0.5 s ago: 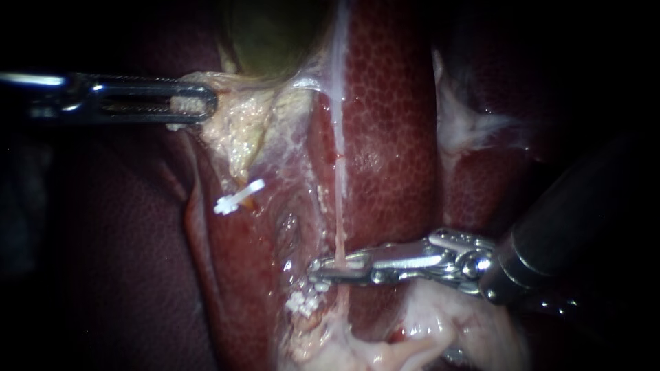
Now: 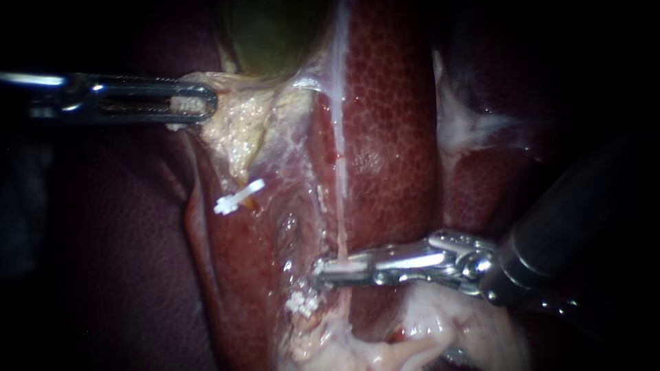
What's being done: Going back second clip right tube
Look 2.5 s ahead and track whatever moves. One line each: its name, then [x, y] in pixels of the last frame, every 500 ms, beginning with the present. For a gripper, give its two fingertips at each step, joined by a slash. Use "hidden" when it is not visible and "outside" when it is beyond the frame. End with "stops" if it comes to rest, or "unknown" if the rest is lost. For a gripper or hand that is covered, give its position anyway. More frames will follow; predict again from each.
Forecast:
white surgical clip: [335, 270] [347, 255] [339, 269] [336, 273] stops
white surgical clip: [238, 197] [239, 197] [238, 198] [238, 198] [250, 203] [290, 213]
green gallbladder with pale neck: [262, 72] [262, 72] [262, 72] [262, 73] [267, 76] [279, 78]
left gripper: [217, 98]/[216, 107] [217, 99]/[216, 108] [217, 100]/[216, 109] [216, 101]/[215, 110] [229, 107]/[228, 116] [269, 126]/[267, 135]
right gripper: [316, 269]/[313, 279] [350, 241]/[335, 283] [373, 220]/[366, 269] [382, 202]/[380, 259] [397, 180]/[399, 244] [398, 179]/[399, 243]

